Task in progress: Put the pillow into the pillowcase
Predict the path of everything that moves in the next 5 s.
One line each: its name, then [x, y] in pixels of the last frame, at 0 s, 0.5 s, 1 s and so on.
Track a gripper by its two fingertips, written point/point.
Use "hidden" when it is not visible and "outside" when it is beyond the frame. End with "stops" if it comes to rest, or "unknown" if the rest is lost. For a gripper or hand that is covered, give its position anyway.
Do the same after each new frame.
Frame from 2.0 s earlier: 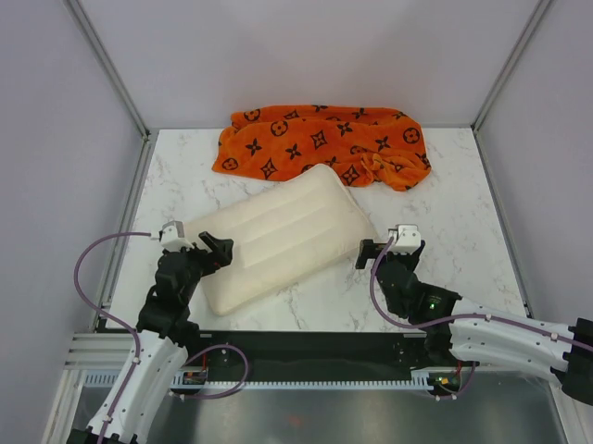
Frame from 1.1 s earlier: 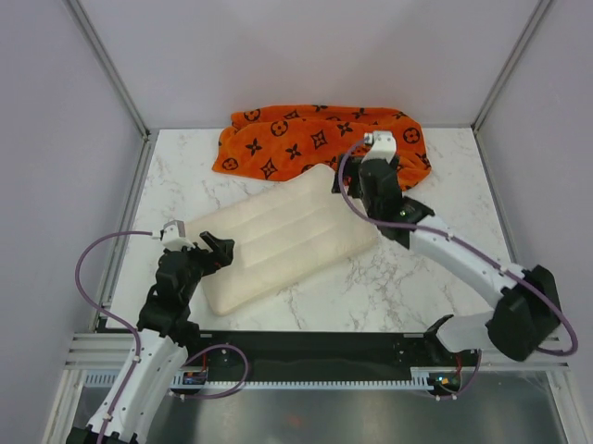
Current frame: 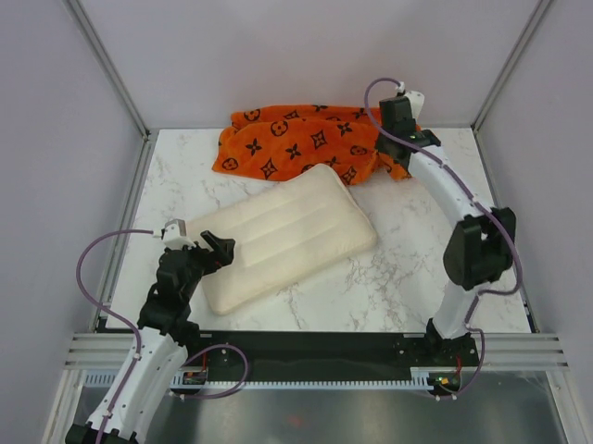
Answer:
orange patterned pillowcase: [321, 143] [345, 144] [350, 163] [352, 165] [354, 159] [350, 196] [365, 252] [346, 246] [335, 256] stops
robot's left gripper: [208, 249]/[232, 241] [221, 236]/[243, 232] [285, 210]/[310, 220] [294, 165]/[323, 176] [300, 152]/[300, 152] [243, 158]/[243, 158] [259, 189]/[259, 189] [281, 188]/[282, 188] [246, 169]/[277, 171] [198, 223]/[226, 209] [189, 253]/[212, 232]
robot's right gripper: [388, 144]/[388, 144] [439, 83]/[439, 83] [425, 101]/[425, 101] [426, 100]/[426, 100] [433, 103]/[433, 103] [507, 133]/[507, 133] [527, 144]/[527, 144] [467, 150]/[476, 155] [369, 170]/[400, 173] [276, 249]/[305, 241] [310, 231]/[310, 231]

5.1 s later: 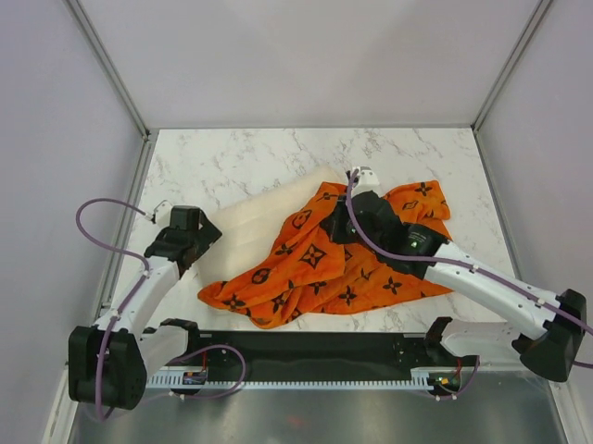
cream pillow: [278, 237] [276, 231] [155, 193] [145, 190] [148, 185] [158, 195] [176, 221] [146, 233] [129, 244] [115, 251] [109, 251]
orange patterned pillowcase: [341, 256] [345, 256] [345, 253] [330, 250] [327, 252] [334, 250] [347, 248] [362, 246] [366, 243] [364, 242] [359, 239]
robot's left gripper: [191, 255]/[213, 234] [201, 222]/[201, 222] [111, 166]/[111, 166] [98, 146]/[98, 146] [77, 146]/[77, 146] [129, 144]/[129, 144] [118, 174]/[118, 174] [99, 196]/[99, 196] [80, 211]/[80, 211] [56, 224]/[56, 224] [52, 215]/[52, 215]
robot's right gripper: [322, 224]/[322, 224] [347, 229]/[347, 229] [345, 233]/[345, 233] [231, 184]/[256, 180] [360, 184]/[390, 190] [383, 219]/[410, 229] [445, 220]/[445, 220] [365, 187]/[391, 195] [298, 226]/[326, 228] [283, 209]/[284, 209] [234, 149]/[234, 149]

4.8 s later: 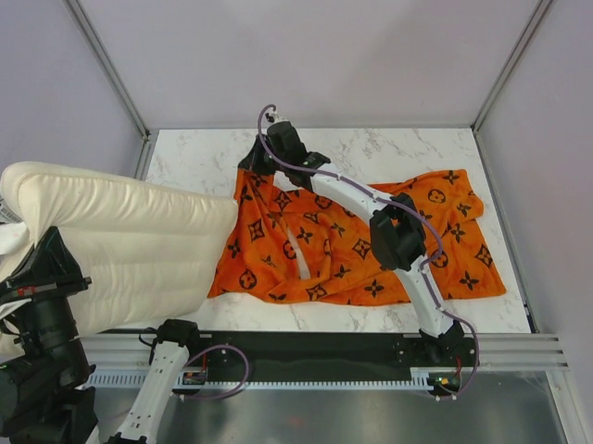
cream pillow: [107, 254] [114, 244] [125, 232] [131, 220] [132, 217] [135, 209] [181, 189] [185, 174] [184, 160] [168, 144] [178, 152]
orange patterned pillowcase: [359, 241] [359, 237] [359, 234] [359, 234] [359, 234] [359, 234] [357, 226] stops
robot's left gripper: [49, 223]/[49, 223] [61, 202]/[61, 202] [81, 186]/[81, 186] [87, 176]/[87, 176] [88, 174]/[88, 174] [93, 163]/[93, 163] [138, 135]/[138, 135] [149, 115]/[149, 115] [145, 110]/[145, 110] [120, 93]/[120, 93] [130, 99]/[130, 99]
robot's right gripper: [242, 166]/[242, 166] [224, 151]/[240, 155] [272, 145]/[288, 143] [278, 190]/[291, 178] [292, 197]/[299, 188] [300, 174]/[300, 174] [322, 137]/[342, 130] [298, 173]/[320, 167] [262, 191]/[278, 186] [255, 180]/[265, 175] [263, 183]/[263, 183]

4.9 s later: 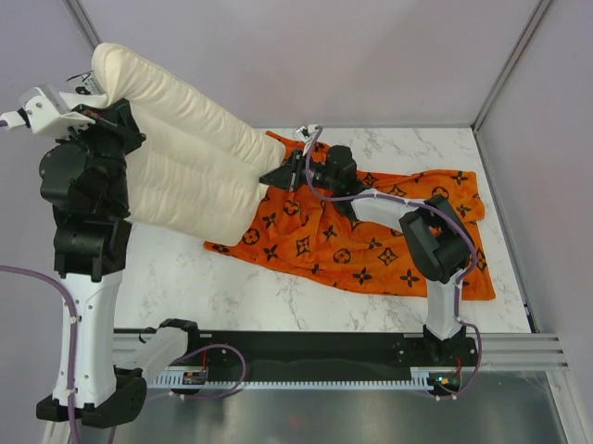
cream pillow: [174, 150] [202, 165] [196, 175] [193, 181] [193, 181] [193, 181] [193, 181] [191, 181] [197, 181] [215, 180] [222, 187]
robot's left gripper: [126, 99]/[126, 99] [158, 111]/[158, 111] [161, 120]/[195, 106] [229, 162]/[261, 162] [248, 192]/[274, 195] [247, 195]/[274, 197] [251, 197]/[252, 197] [247, 194]/[247, 194] [246, 184]/[246, 184] [271, 174]/[271, 174] [288, 194]/[288, 194]
robot's right gripper: [261, 180]/[261, 180] [277, 187]/[277, 187] [274, 179]/[291, 178] [299, 197]/[314, 196] [312, 200]/[329, 200] [307, 203]/[324, 203] [298, 199]/[313, 198] [310, 201]/[310, 201] [304, 183]/[304, 183] [306, 172]/[306, 172] [308, 174]/[308, 174]

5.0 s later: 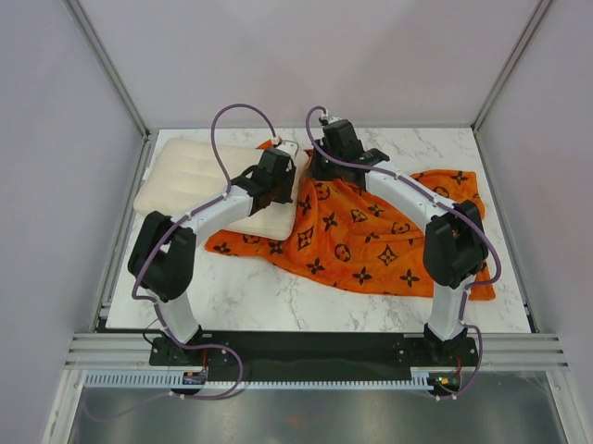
cream pillow: [222, 188] [222, 179] [225, 177] [224, 179] [229, 192] [233, 198] [233, 198] [233, 198] [233, 198] [233, 198] [228, 201]
robot's left gripper: [288, 193]/[288, 193] [288, 172]/[288, 172] [287, 172]/[287, 172] [286, 184]/[286, 184] [296, 205]/[296, 205] [283, 208]/[303, 211] [280, 210]/[305, 215] [289, 216]/[311, 222] [294, 221]/[303, 224] [299, 225]/[304, 226] [266, 217]/[293, 219]
robot's right gripper: [307, 175]/[307, 175] [303, 183]/[303, 183] [304, 173]/[304, 173] [309, 159]/[309, 159] [308, 162]/[308, 162] [306, 186]/[306, 186] [319, 170]/[334, 170] [312, 170]/[333, 168] [332, 169]/[332, 169] [310, 163]/[310, 163] [303, 165]/[303, 165]

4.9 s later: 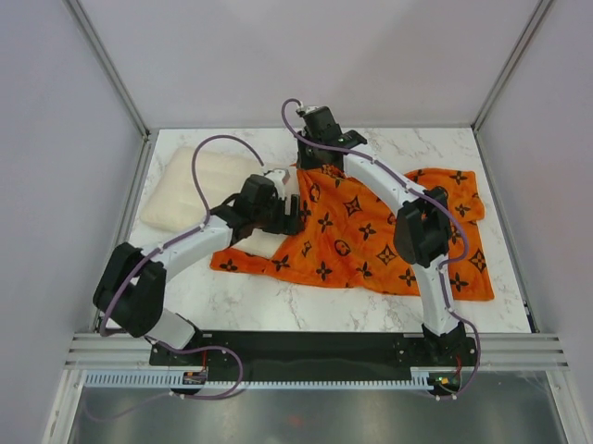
cream pillow: [228, 201] [225, 200] [225, 200] [227, 200] [232, 199] [253, 208] [273, 216] [279, 215] [281, 214] [271, 200] [282, 221]
orange patterned pillowcase: [365, 230] [365, 231] [365, 231] [364, 231] [371, 230] [384, 227] [399, 224] [406, 224] [408, 225] [405, 225] [406, 230]
robot's left gripper: [279, 223]/[302, 226] [222, 199]/[250, 193] [193, 232]/[214, 211] [191, 236]/[204, 216] [206, 209]/[206, 209] [244, 221]/[244, 221] [275, 239]/[275, 239] [268, 233]/[268, 233] [267, 235]/[267, 235] [268, 209]/[268, 209] [273, 242]/[273, 242]
robot's right gripper: [300, 166]/[300, 166] [305, 171]/[305, 171] [302, 172]/[302, 172] [298, 169]/[298, 169] [302, 158]/[302, 158] [309, 159]/[309, 159] [294, 180]/[294, 180] [325, 195]/[347, 187] [359, 218]/[363, 217] [299, 207]/[299, 207] [303, 231]/[321, 223]

